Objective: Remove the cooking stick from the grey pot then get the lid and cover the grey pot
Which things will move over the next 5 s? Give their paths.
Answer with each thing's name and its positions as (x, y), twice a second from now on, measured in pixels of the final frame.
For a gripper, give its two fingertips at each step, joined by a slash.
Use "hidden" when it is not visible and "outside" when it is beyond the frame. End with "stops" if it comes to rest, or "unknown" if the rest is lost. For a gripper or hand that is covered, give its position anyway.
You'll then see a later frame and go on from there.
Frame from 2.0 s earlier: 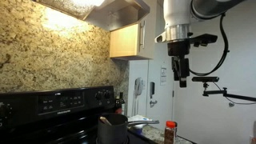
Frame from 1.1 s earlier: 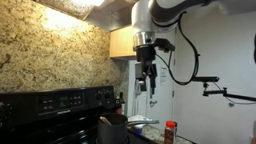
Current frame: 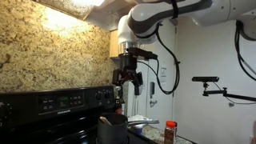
gripper: (137, 95)/(121, 97) (127, 109)/(107, 107) (116, 117)/(97, 112) (112, 118)/(94, 113) (111, 118)/(93, 112) (113, 117)/(95, 113) stops

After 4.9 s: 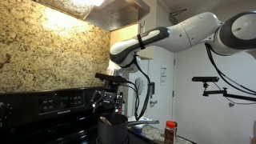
wooden spoon: (108, 123) (108, 123) (108, 123) (106, 119) (105, 116) (106, 114) (107, 122) (104, 120) (112, 119) (118, 120) (120, 124)
gripper: (113, 118)/(95, 114) (114, 121)/(96, 117) (108, 124)/(94, 121) (102, 125)/(96, 123) (102, 121)/(96, 120) (105, 117)/(100, 116) (109, 130)/(102, 129) (106, 128)/(99, 128) (112, 125)/(106, 125) (127, 131)/(121, 131) (130, 134)/(123, 134)

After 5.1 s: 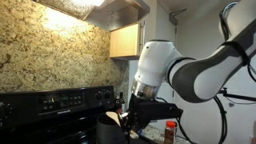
wooden spoon: (121, 124) (133, 135) (129, 130) (123, 141) (120, 142) hidden hidden hidden hidden hidden hidden
gripper: (133, 137)/(127, 138) outside outside outside outside outside outside outside outside outside outside

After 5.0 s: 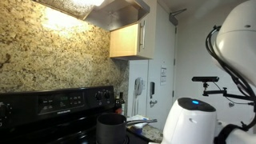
gripper: outside outside outside (115, 124)/(91, 137) (104, 126)/(83, 138) (102, 129)/(82, 142) (95, 138)/outside (92, 141)/outside outside outside outside

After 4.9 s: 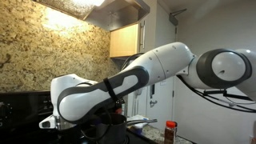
glass lid: hidden hidden hidden (66, 139) (79, 116) (103, 106) (111, 113) (110, 117) (110, 113) (111, 114) (112, 117)
gripper: outside outside outside (68, 139)/(69, 142) (80, 105)/(79, 107) (106, 98)/(104, 99) (114, 106)/(112, 106) (112, 110)/(110, 111) (112, 107)/(110, 107) (114, 107)/(112, 108) (114, 111)/(111, 111)

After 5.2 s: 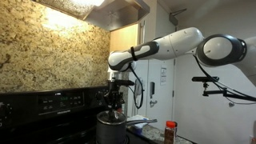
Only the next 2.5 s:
gripper: (114, 111)/(111, 112) (114, 111)/(110, 112) (113, 105)/(104, 106) (119, 98)/(108, 101) (141, 98)/(132, 101) (164, 95)/(156, 97)

